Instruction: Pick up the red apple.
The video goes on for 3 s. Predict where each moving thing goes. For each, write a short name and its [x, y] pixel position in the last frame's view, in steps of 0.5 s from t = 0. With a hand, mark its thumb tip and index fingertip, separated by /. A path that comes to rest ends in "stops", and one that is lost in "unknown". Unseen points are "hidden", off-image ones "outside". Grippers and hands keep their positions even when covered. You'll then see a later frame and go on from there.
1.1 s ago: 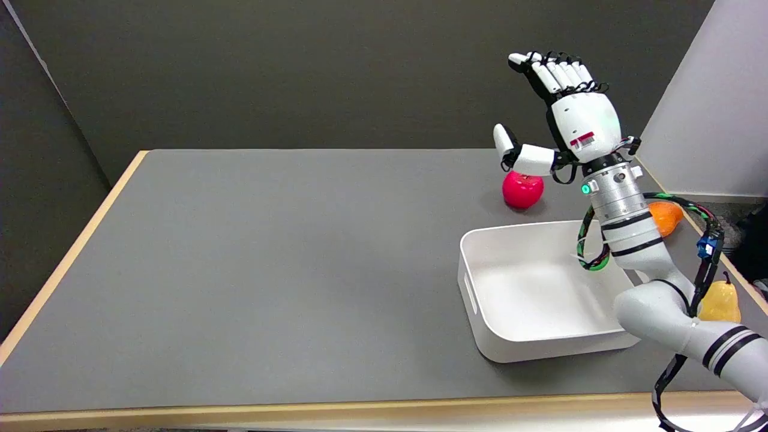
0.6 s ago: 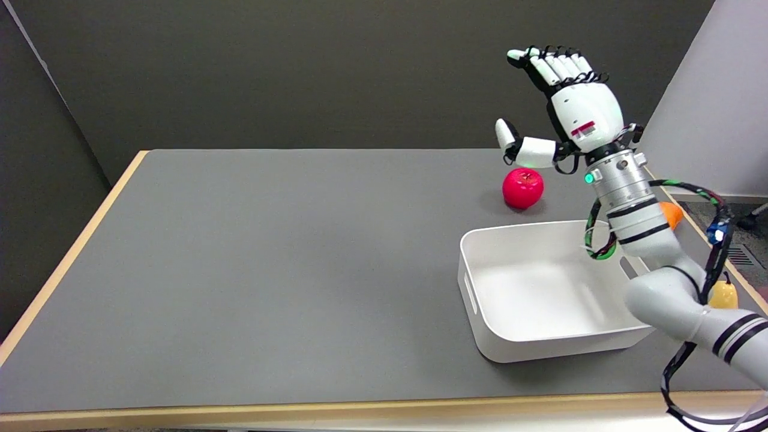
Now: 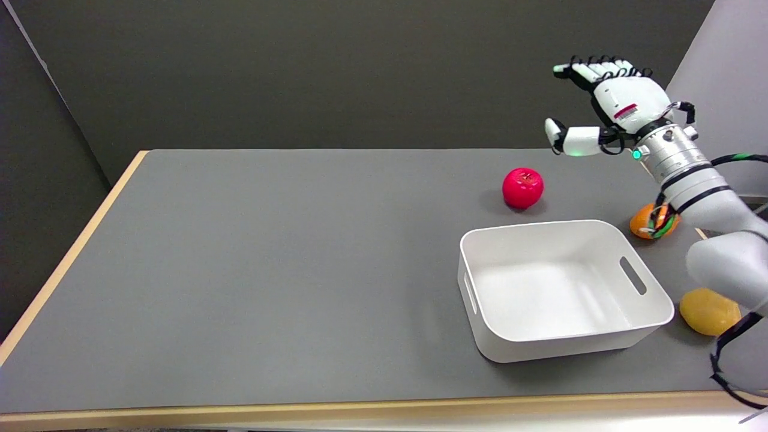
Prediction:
white five-fingered robot hand: [548, 120]/[554, 70] [534, 138]/[540, 95] [520, 157]/[526, 120] [506, 175]/[512, 145] [508, 184]/[509, 154] [510, 193]/[505, 162] [511, 202]/[502, 170]

